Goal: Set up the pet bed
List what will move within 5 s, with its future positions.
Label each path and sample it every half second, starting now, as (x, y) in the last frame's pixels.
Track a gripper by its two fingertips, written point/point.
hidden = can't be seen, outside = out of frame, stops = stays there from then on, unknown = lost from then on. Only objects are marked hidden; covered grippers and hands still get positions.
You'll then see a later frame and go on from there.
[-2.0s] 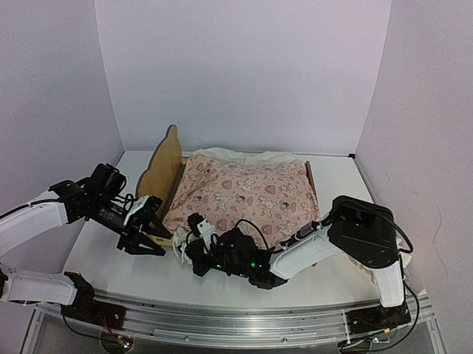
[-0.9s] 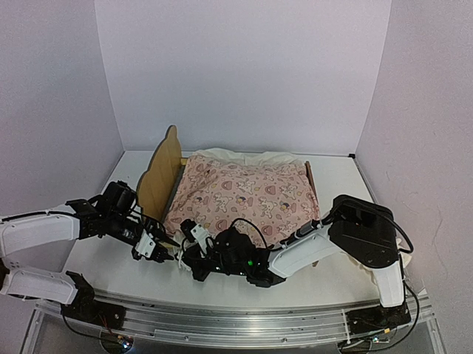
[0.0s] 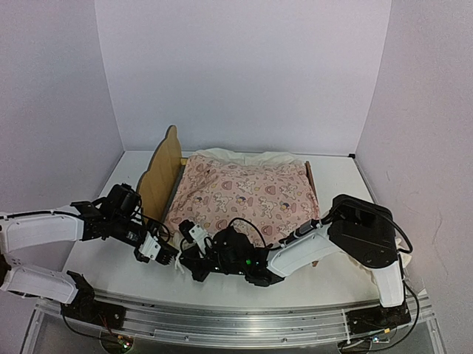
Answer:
robot's left gripper: (178, 253)/(178, 253) (176, 253)/(176, 253) (175, 252)/(175, 252) (175, 252)/(175, 252) (166, 258)/(166, 258) (170, 253)/(165, 264) (180, 258)/(174, 269) (181, 258)/(177, 264) (177, 261)/(177, 261) (167, 264)/(167, 264) (165, 247)/(165, 247)
robot's right gripper: (176, 258)/(176, 257) (179, 263)/(187, 256) (176, 256)/(187, 251) (176, 257)/(179, 256) (191, 263)/(191, 263) (186, 268)/(186, 267) (180, 269)/(180, 269) (180, 266)/(180, 266) (183, 269)/(183, 268) (194, 272)/(194, 271) (190, 265)/(190, 265)

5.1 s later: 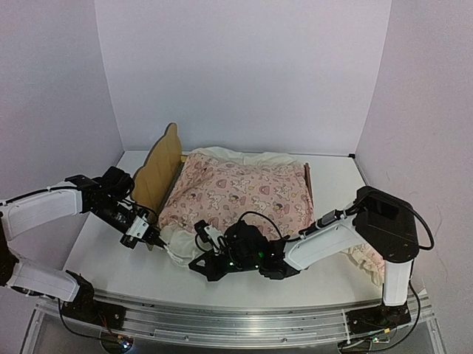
wooden pet bed frame: (222, 198) (222, 201) (221, 200) (219, 198) (217, 198) (213, 197) (212, 196) (212, 195) (214, 194) (217, 193) (218, 193)
large pink ruffled mattress with white ties: (238, 205) (238, 207) (237, 206) (236, 205) (234, 204) (229, 202) (228, 201) (228, 201) (229, 200) stops
robot's left gripper: (165, 246)/(165, 246) (160, 271)/(150, 283) (164, 226)/(164, 231) (162, 237)/(164, 238) (159, 248)/(162, 248) (143, 259)/(149, 256) (146, 243)/(152, 240) (142, 238)/(147, 234) (145, 235)/(150, 232) (149, 232)/(154, 229) (157, 240)/(158, 239)
robot's right gripper: (191, 265)/(191, 265) (186, 264)/(186, 264) (179, 266)/(179, 265) (175, 258)/(176, 258) (173, 256)/(173, 256) (169, 253)/(169, 253) (164, 254)/(164, 253) (159, 251)/(159, 251) (154, 248)/(154, 248) (153, 247)/(153, 247) (158, 249)/(158, 248)

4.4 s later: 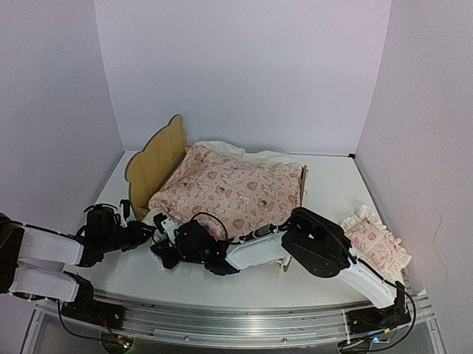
wooden pet bed frame: (217, 193) (218, 193) (220, 192) (220, 192) (220, 192) (220, 192) (220, 192) (220, 192) (226, 189) (242, 184) (242, 184)
large pink ruffled mattress with white ties: (230, 200) (231, 200) (233, 199) (234, 199) (234, 199) (234, 199) (234, 200) (234, 200) (240, 197) (258, 191) (258, 192)
robot's left gripper: (149, 232)/(154, 229) (156, 239)/(158, 237) (157, 240)/(157, 240) (155, 239)/(156, 238) (149, 236)/(154, 234) (147, 232)/(154, 231) (146, 222)/(152, 221) (144, 197)/(151, 199) (123, 165)/(132, 167) (124, 178)/(133, 178) (133, 197)/(139, 195)
robot's right gripper: (153, 248)/(153, 248) (157, 248)/(157, 248) (168, 243)/(168, 243) (163, 239)/(163, 239) (162, 254)/(164, 253) (169, 257)/(181, 248) (254, 195)/(272, 193) (300, 203)/(315, 203) (308, 193)/(321, 194) (318, 174)/(331, 176) (257, 157)/(272, 154)

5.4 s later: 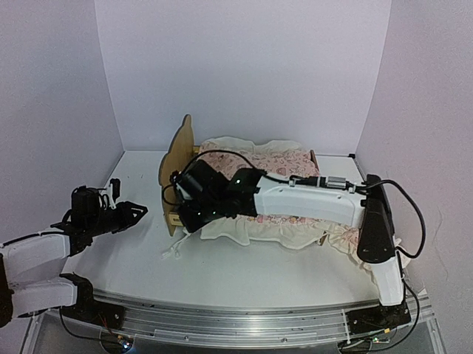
robot's left gripper: (140, 212)/(146, 209) (142, 209)/(147, 207) (142, 208)/(147, 205) (143, 210)/(148, 208) (143, 210)/(147, 208) (144, 208)/(147, 207) (161, 230)/(163, 230) (160, 238)/(163, 237) (161, 239)/(164, 238) (163, 242)/(167, 241) (171, 249)/(176, 249)
robot's right gripper: (184, 217)/(192, 212) (187, 224)/(187, 223) (193, 226)/(196, 226) (186, 237)/(195, 237) (183, 240)/(198, 241) (185, 235)/(185, 235) (177, 233)/(177, 233) (176, 239)/(180, 240) (177, 259)/(188, 255) (181, 258)/(189, 253) (188, 262)/(188, 262)

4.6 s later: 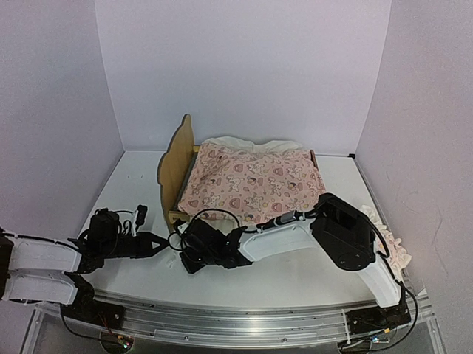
robot's left gripper: (164, 244)/(168, 243) (173, 247)/(178, 246) (176, 244)/(181, 244) (186, 238)/(191, 242) (188, 238)/(194, 243) (190, 241)/(191, 242) (190, 226)/(190, 226) (192, 237)/(192, 237) (191, 240)/(191, 240) (191, 240)/(197, 243) (184, 238)/(190, 240)
robot's right gripper: (185, 256)/(186, 256) (188, 263)/(188, 263) (190, 262)/(190, 262) (193, 259)/(193, 259) (196, 257)/(196, 257) (195, 253)/(195, 253) (192, 233)/(192, 233) (200, 237)/(203, 236) (194, 261)/(200, 255) (199, 261)/(199, 261) (197, 263)/(197, 263)

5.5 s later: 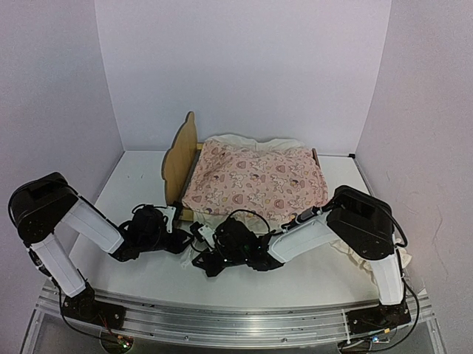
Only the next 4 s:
robot's left gripper: (186, 236)/(193, 237) (188, 234)/(195, 236) (190, 233)/(191, 233) (189, 224)/(189, 224) (185, 226)/(185, 226) (184, 229)/(184, 229) (183, 233)/(189, 238) (175, 209)/(181, 221) (166, 216)/(166, 230)
robot's right gripper: (194, 263)/(194, 263) (194, 263)/(194, 263) (194, 261)/(194, 261) (194, 240)/(194, 240) (190, 222)/(190, 222) (185, 226)/(185, 226) (183, 228)/(183, 228) stops

